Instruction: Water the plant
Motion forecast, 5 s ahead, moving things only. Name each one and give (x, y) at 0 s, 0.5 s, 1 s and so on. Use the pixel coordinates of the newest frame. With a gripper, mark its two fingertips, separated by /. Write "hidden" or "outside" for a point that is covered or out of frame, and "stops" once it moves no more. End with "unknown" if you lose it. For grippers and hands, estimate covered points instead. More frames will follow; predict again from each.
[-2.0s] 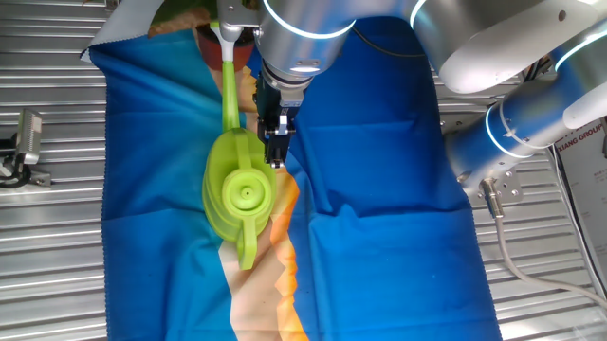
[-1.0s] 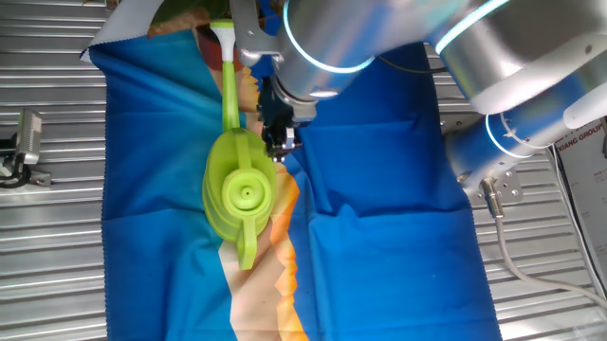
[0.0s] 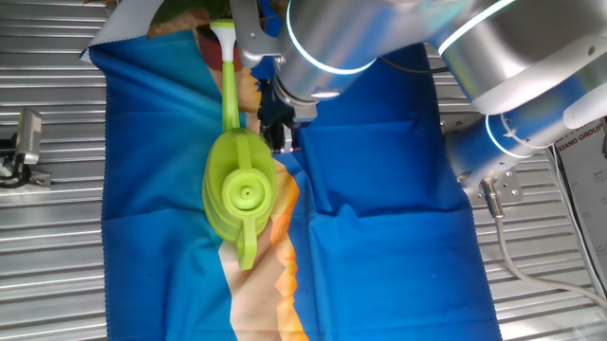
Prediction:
gripper: (266, 136)/(266, 136) (267, 136)/(267, 136) (267, 137)/(267, 137) (269, 133)/(269, 133) (271, 126)/(271, 126) (274, 123)/(274, 123) (275, 123)/(275, 123) (270, 127)/(270, 127) (267, 129)/(267, 129) (270, 130)/(270, 130) (272, 131)/(272, 131)

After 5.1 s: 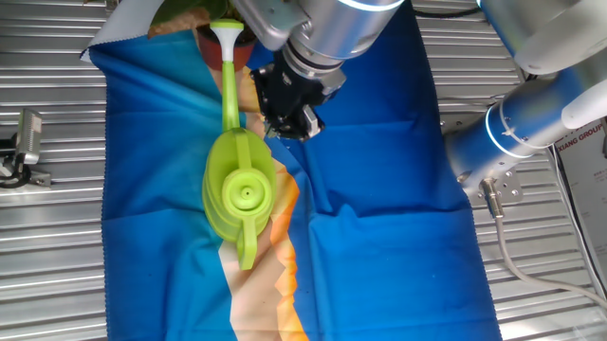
gripper: (272, 131)/(272, 131) (274, 132)/(274, 132) (275, 133)/(275, 133) (275, 133)/(275, 133) (276, 134)/(276, 134) (277, 135)/(277, 135) (281, 136)/(270, 135) (292, 137)/(260, 135) (300, 142)/(247, 137) (294, 145)/(244, 140) (287, 147)/(238, 142)

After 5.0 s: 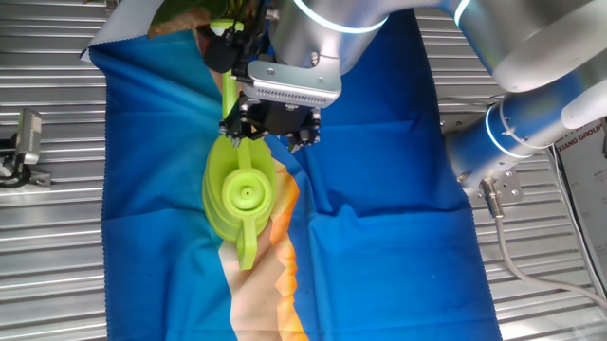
gripper: (287, 147)/(238, 142) (283, 150)/(234, 144) (284, 153)/(236, 147) (281, 153)/(233, 149) (278, 152)/(231, 152) (274, 154)/(227, 154) (271, 157)/(224, 157) (270, 159)/(224, 160) (263, 160)/(227, 161) stops

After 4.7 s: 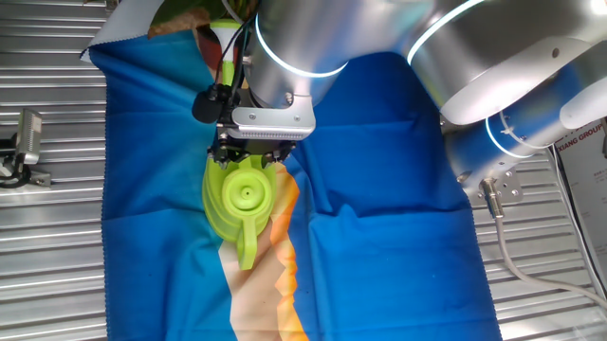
gripper: (261, 164)/(226, 164) (260, 165)/(226, 165) (259, 165)/(224, 166) (259, 165)/(224, 166) (253, 166)/(230, 167) stops

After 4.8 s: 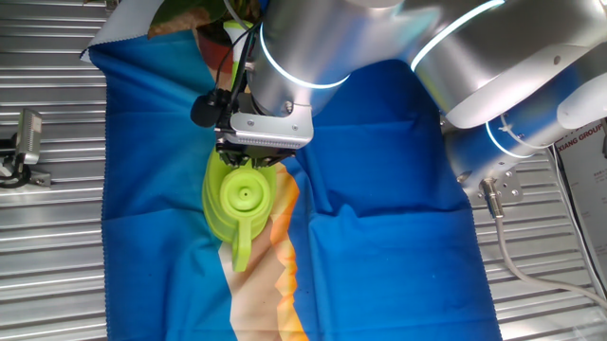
green watering can: (239, 172) (241, 172) (242, 172) (244, 172) (245, 172) (246, 171) (247, 169) (247, 167) (248, 166) stops
gripper: (248, 167)/(237, 166) (248, 167)/(238, 166) (250, 166)/(240, 166) (252, 166)/(241, 165) (253, 166)/(242, 165) (254, 165)/(243, 165) (255, 163)/(244, 163) (256, 161)/(245, 160) stops

